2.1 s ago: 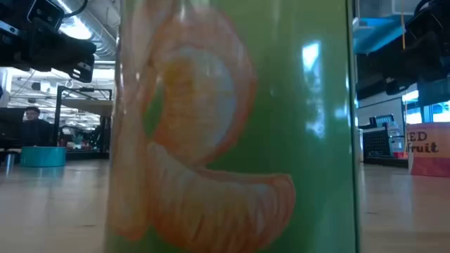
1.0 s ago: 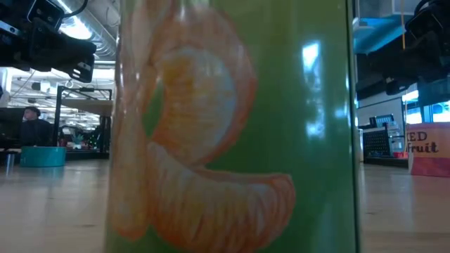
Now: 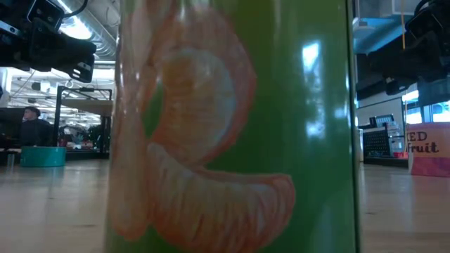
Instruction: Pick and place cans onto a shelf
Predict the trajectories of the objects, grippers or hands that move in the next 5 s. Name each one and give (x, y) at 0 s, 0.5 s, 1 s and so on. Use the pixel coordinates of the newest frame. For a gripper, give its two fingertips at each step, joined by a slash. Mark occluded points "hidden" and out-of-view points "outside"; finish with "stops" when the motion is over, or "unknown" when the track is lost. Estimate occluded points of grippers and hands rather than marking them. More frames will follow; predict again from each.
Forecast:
robot's left gripper: (92, 47)/(92, 47) (94, 30)/(94, 30) (104, 6)/(104, 6) outside outside outside outside outside outside outside outside
robot's right gripper: (374, 68)/(373, 69) (365, 55)/(365, 56) (358, 52)/(357, 53) (363, 14)/(363, 15) outside outside outside outside outside outside outside

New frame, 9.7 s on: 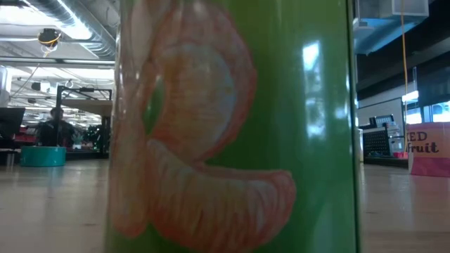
green oranges can: (234, 122) (234, 122) (234, 122) (234, 122) (234, 122) (236, 122) (244, 120) (257, 118) (251, 113) (201, 70) (179, 21)
robot's left gripper: outside outside outside outside outside outside (188, 9)/outside (168, 27)/(172, 9) (166, 32)/(166, 32) outside outside

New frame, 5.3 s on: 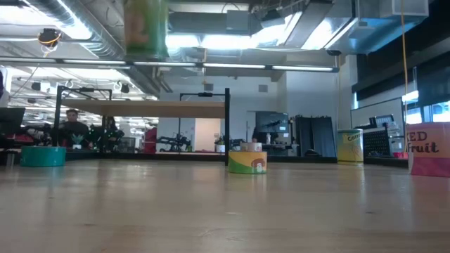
green oranges can: (146, 25) (136, 41) (126, 57) (120, 69) (119, 77) (118, 84) (119, 87) stops
robot's left gripper: (138, 2)/(138, 2) (135, 23)/(135, 23) (118, 41)/(118, 41) (117, 57)/(117, 57) (118, 68)/(118, 68) (116, 72)/(116, 72) (116, 75)/(116, 75) (115, 75)/(116, 75) (118, 66)/(119, 66) (137, 62)/(137, 62) (138, 78)/(138, 78)

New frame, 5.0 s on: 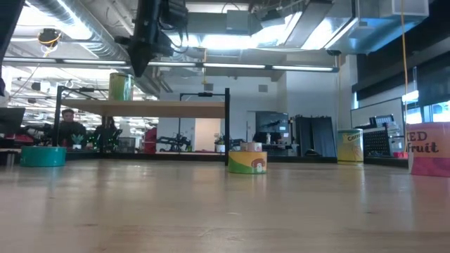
green oranges can: (121, 88) (119, 88) (113, 89) stops
robot's left gripper: (138, 78)/(138, 78) (132, 81)/(132, 81) (126, 81)/(126, 81) (135, 77)/(135, 77) (159, 27)/(159, 27) outside stops
robot's right gripper: outside outside outside outside (298, 2)/(300, 4) (324, 43)/(330, 45) (338, 83)/(343, 82) (346, 119)/(351, 118) (344, 134)/(348, 133) (345, 139)/(348, 138) (344, 138)/(344, 138)

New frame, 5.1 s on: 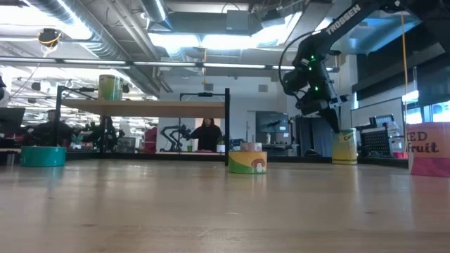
yellow corn can: (345, 146) (336, 123) (304, 81) (270, 56) (242, 41) (228, 37) (213, 34) (202, 54) (196, 101) (196, 124) (200, 134)
robot's left gripper: outside outside outside outside outside outside (173, 2)/(173, 2) (170, 14)/(170, 14) stops
robot's right gripper: (341, 136)/(341, 136) (338, 112)/(338, 112) (304, 66)/(304, 66) (277, 33)/(277, 33) (257, 24)/(257, 24) (246, 12)/(246, 12) (239, 14)/(239, 14) (216, 31)/(216, 31) (213, 87)/(213, 87) (213, 104)/(213, 104) (215, 112)/(215, 112)

